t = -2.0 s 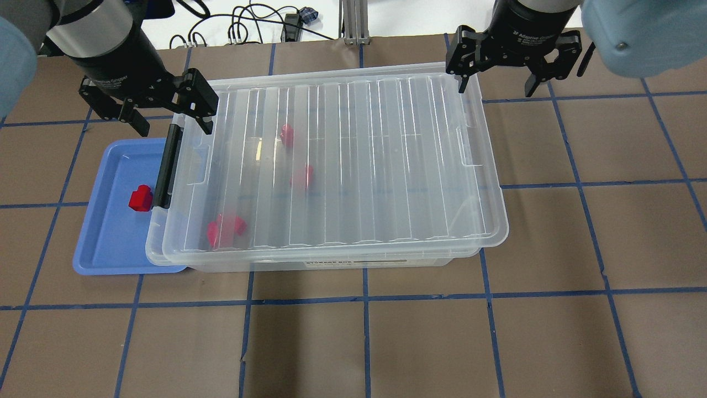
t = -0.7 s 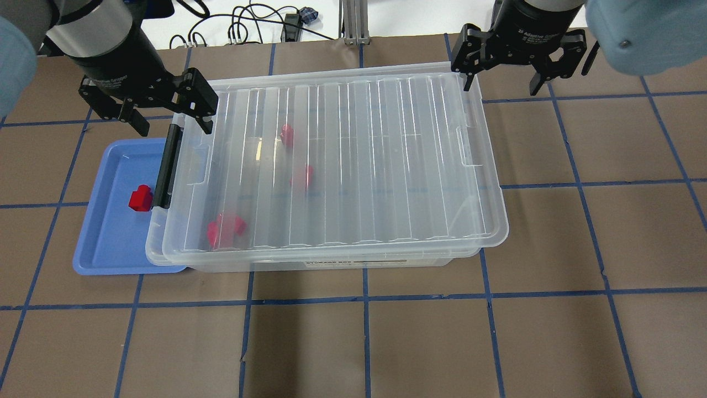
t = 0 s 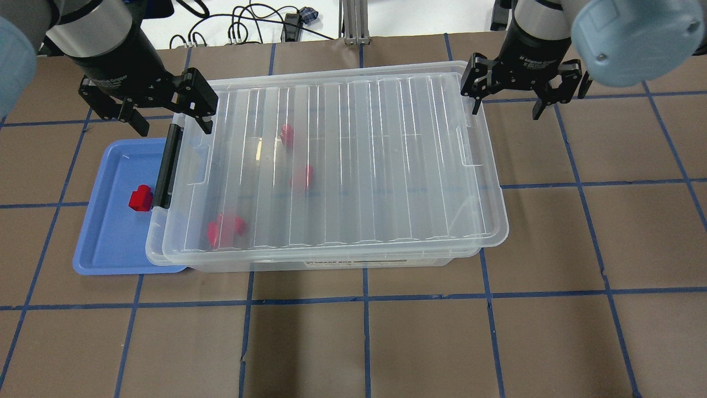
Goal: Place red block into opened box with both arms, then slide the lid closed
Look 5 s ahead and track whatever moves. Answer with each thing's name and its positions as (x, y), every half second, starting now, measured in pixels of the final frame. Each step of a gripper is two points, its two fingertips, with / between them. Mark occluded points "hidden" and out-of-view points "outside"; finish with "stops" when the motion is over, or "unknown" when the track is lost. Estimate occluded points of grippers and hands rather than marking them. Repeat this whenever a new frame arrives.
clear plastic lid: (333, 163) (333, 163) (333, 163) (340, 163) (362, 162) (390, 161) (415, 159) (436, 158) stops
robot's left gripper: (150, 132)/(208, 129) (150, 132)/(208, 129) (150, 132)/(207, 129) (149, 132)/(207, 129) (150, 132)/(207, 129) (149, 132)/(207, 129) (149, 132)/(207, 129) (150, 132)/(207, 129) (147, 133)/(205, 131) (124, 126)/(180, 128) (73, 132)/(124, 134)
robot's right gripper: (478, 107)/(533, 112) (468, 127)/(516, 127) (475, 138)/(522, 134) (490, 137)/(537, 128) (513, 131)/(562, 120) (538, 128)/(589, 119) (576, 128)/(630, 121) (584, 128)/(638, 122) (559, 106)/(613, 102) (490, 82)/(547, 77) (471, 96)/(528, 90)

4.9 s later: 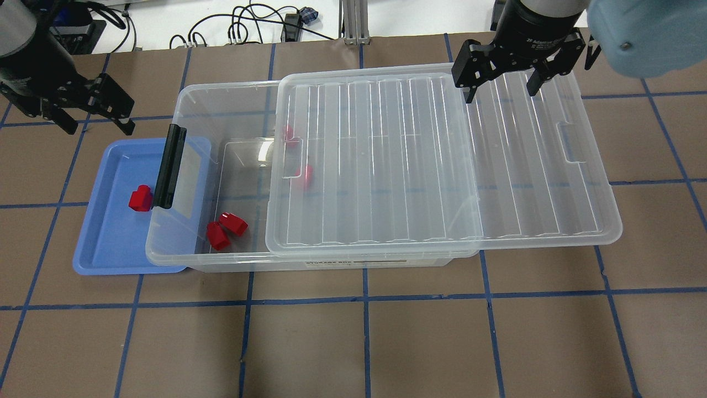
red block: (140, 199) (140, 199) (140, 199) (140, 199) (140, 199) (139, 197) (116, 161) (160, 124) (202, 127) (227, 159) (234, 168)
robot's left gripper: (78, 131)/(130, 131) (64, 154)/(105, 158) (83, 165)/(119, 169) (111, 192)/(143, 194) (125, 200)/(153, 203) (133, 201)/(145, 203) (109, 161)/(123, 163) (144, 118)/(160, 119) (205, 136)/(222, 136) (222, 162)/(238, 161) (229, 172)/(244, 171)

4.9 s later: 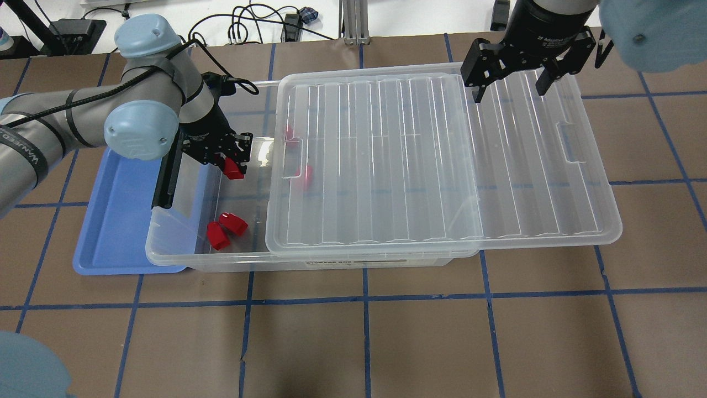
clear plastic lid: (436, 158) (436, 158) (436, 158) (436, 158) (436, 158) (431, 158) (408, 159) (361, 162) (327, 164) stops
red block: (233, 167) (238, 175) (243, 181) (248, 187) stops
robot's left gripper: (229, 171)/(243, 170) (234, 181)/(248, 180) (218, 167)/(253, 164) (190, 128)/(238, 125) (167, 96)/(226, 100) (170, 104)/(225, 104) (152, 108)/(208, 110) (146, 111)/(203, 113) stops
robot's right gripper: (479, 95)/(537, 90) (509, 96)/(568, 94) (568, 98)/(626, 96) (604, 123)/(657, 121) (610, 147)/(660, 141) (601, 157)/(650, 149) (571, 153)/(619, 147) (524, 153)/(571, 148) (495, 154)/(542, 147) (501, 122)/(554, 113) (491, 105)/(548, 97)

